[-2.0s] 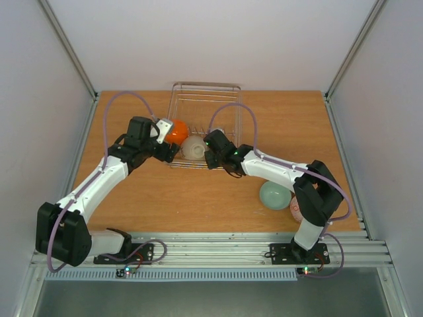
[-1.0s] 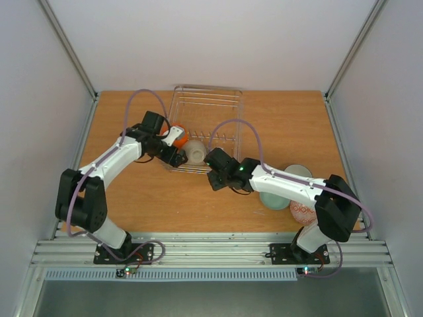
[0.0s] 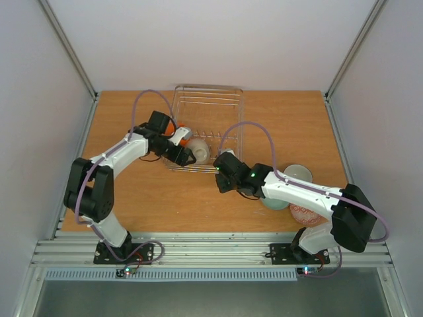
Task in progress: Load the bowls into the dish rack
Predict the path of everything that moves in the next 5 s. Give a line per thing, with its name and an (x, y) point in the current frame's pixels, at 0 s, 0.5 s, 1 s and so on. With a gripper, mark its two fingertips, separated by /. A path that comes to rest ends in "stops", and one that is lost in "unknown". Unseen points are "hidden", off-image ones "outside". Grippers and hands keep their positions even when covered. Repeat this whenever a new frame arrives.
wire dish rack: (206, 129) (207, 129) (211, 129) (217, 131) (218, 133) (218, 133) (219, 132) (221, 131) (224, 131) (222, 131) (219, 130)
orange bowl: (178, 135) (181, 134) (185, 135) (190, 138) (191, 140) (191, 140) (192, 139) (194, 140) (196, 142) (194, 140) (191, 136)
beige bowl: (197, 151) (199, 149) (203, 150) (208, 154) (209, 155) (210, 156) (212, 155) (215, 154) (217, 155) (215, 155) (212, 152)
robot's left gripper: (184, 153)/(196, 160) (184, 151)/(198, 159) (189, 150)/(202, 158) (196, 157)/(203, 163) (201, 161)/(207, 167) (194, 153)/(206, 162) (198, 153)/(210, 161) (201, 154)/(211, 161) (212, 170)/(217, 176) (200, 161)/(210, 169) (195, 149)/(207, 158)
robot's right gripper: (215, 174)/(217, 172) (216, 174)/(218, 173) (217, 174)/(219, 172) (218, 173)/(220, 172) (217, 173)/(220, 171) (218, 173)/(220, 171) (220, 175)/(222, 173) (222, 175)/(224, 173) (223, 175)/(225, 173) (223, 174)/(226, 172) (219, 171)/(230, 164)

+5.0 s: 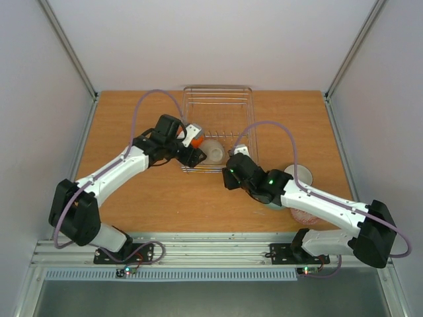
beige bowl: (212, 152) (210, 152) (209, 152) (208, 151) (206, 151) (205, 150) stops
robot's left gripper: (194, 147)/(206, 156) (183, 143)/(197, 154) (181, 142)/(195, 152) stops
robot's right gripper: (217, 169)/(231, 161) (212, 150)/(229, 141) (201, 149)/(215, 142) (199, 153)/(214, 146) (197, 153)/(213, 145) (200, 150)/(212, 144) (200, 150)/(213, 143) (199, 150)/(214, 143) (198, 151)/(213, 144) (196, 150)/(212, 143) (197, 148)/(209, 142)

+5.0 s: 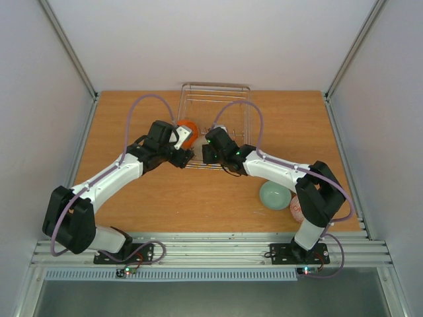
wire dish rack: (214, 127) (214, 127) (214, 127) (214, 125) (214, 124) (214, 125) (222, 124) (228, 124) (234, 126) (242, 131) (242, 137)
orange bowl: (186, 133) (186, 132) (186, 132) (187, 130) (186, 128) (186, 127) (193, 127) (200, 125) (205, 126) (210, 131) (211, 137)
beige bowl: (203, 148) (203, 148) (204, 148) (204, 146) (204, 145) (204, 145) (210, 144) (215, 144) (219, 146) (222, 152) (224, 157)
robot's left gripper: (179, 144)/(194, 154) (181, 146)/(195, 156) (190, 150)/(203, 159) (191, 151)/(205, 157) (181, 143)/(196, 146) (185, 142)/(199, 144) (196, 142)/(208, 144) (202, 142)/(213, 144) (206, 144)/(217, 148) (215, 154)/(218, 156) (218, 162)/(219, 162)
robot's right gripper: (197, 148)/(209, 142) (198, 150)/(212, 144) (203, 153)/(218, 146) (204, 152)/(220, 146) (205, 152)/(221, 146) (207, 153)/(223, 147) (209, 153)/(225, 147) (210, 154)/(226, 148) (211, 153)/(227, 148) (216, 159)/(232, 153) (219, 159)/(236, 153)

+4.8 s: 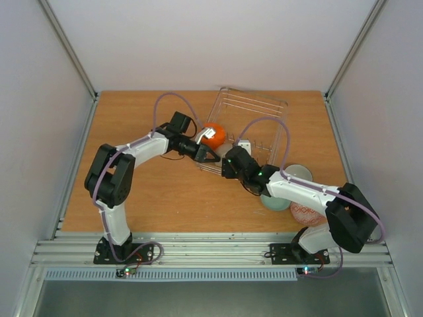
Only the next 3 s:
wire dish rack: (245, 135) (237, 139) stops
orange bowl: (213, 135) (206, 141) stops
robot's left gripper: (219, 160)/(220, 160) (205, 160)/(208, 163) (194, 152)/(200, 156) (195, 153)/(200, 157) (199, 159)/(204, 163) (198, 159)/(203, 164) (192, 155)/(198, 159)
robot's right gripper: (218, 160)/(234, 154) (227, 153)/(246, 148) (222, 158)/(239, 152) (221, 161)/(238, 155) (222, 162)/(239, 157) (219, 164)/(236, 157) (218, 160)/(236, 152)

